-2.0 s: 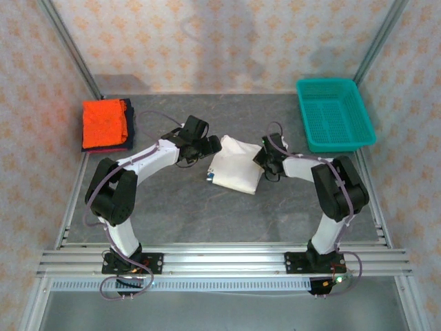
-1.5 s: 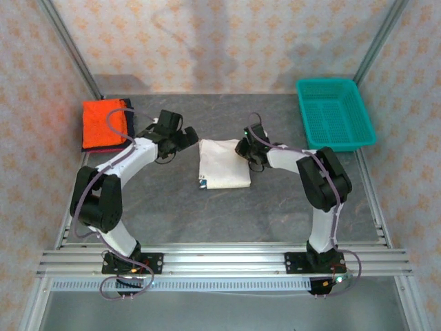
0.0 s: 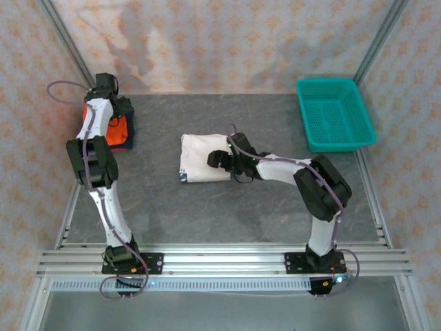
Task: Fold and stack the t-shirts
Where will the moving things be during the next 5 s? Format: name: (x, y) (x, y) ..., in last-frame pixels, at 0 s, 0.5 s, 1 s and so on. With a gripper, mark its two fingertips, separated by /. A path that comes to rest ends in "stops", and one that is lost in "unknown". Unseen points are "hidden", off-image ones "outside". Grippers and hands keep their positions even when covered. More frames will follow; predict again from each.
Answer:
folded white t-shirt: (205, 158) (205, 158) (205, 158) (205, 158) (207, 158) (210, 157) (210, 156) (211, 156) (208, 155) (191, 148) (164, 133)
stack of folded orange and dark t-shirts: (107, 125) (110, 130) (114, 137) stops
robot's left gripper: (105, 119)/(125, 106) (115, 136)/(134, 124) (119, 141)/(138, 128) (154, 135)/(175, 126) (184, 157)/(203, 151) (192, 157)/(203, 153) (193, 156)/(206, 151) (202, 154)/(205, 152) (201, 153)/(202, 153) (188, 140)/(190, 140) (158, 120)/(159, 120)
robot's right gripper: (208, 163)/(223, 164) (211, 162)/(226, 163) (212, 161)/(227, 162) (220, 156)/(235, 158) (219, 157)/(233, 160) (220, 158)/(234, 160) (219, 157)/(228, 159) (218, 157)/(224, 159) (217, 154)/(233, 158) (212, 156)/(229, 152) (197, 164)/(212, 155)

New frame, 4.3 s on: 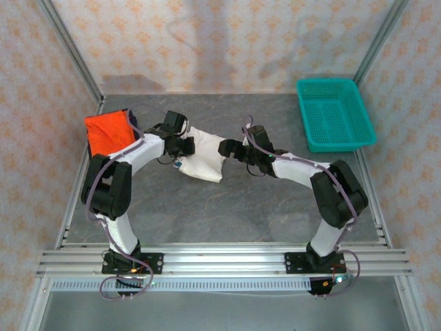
folded white t-shirt: (202, 154) (175, 139) (154, 131) (138, 128) (121, 125) (114, 126) (112, 129) (111, 132) (109, 133) stops
robot's left gripper: (193, 147)/(194, 147) (174, 126)/(176, 126) (143, 110)/(145, 110) (116, 104)/(117, 104) (106, 115)/(108, 115) (95, 119)/(97, 118) (98, 129)/(100, 128) (76, 131)/(101, 122) (95, 138)/(116, 126) (93, 137)/(115, 124) (99, 119)/(120, 109)
robot's right gripper: (219, 150)/(236, 151) (199, 162)/(215, 155) (186, 171)/(198, 159) (178, 172)/(189, 158) (177, 173)/(188, 159) (176, 173)/(187, 159) stops

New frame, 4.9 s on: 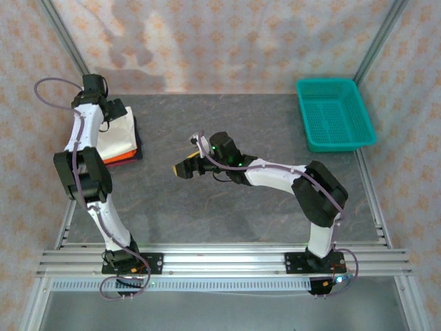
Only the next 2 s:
robot's left gripper: (97, 119)/(119, 108) (106, 123)/(128, 115) (112, 110)/(139, 102) (130, 154)/(156, 153) (129, 156)/(154, 154)
robot's right gripper: (174, 172)/(185, 159) (174, 172)/(185, 159) (204, 156)/(219, 146) (272, 148)/(296, 147) (301, 152)/(326, 155)

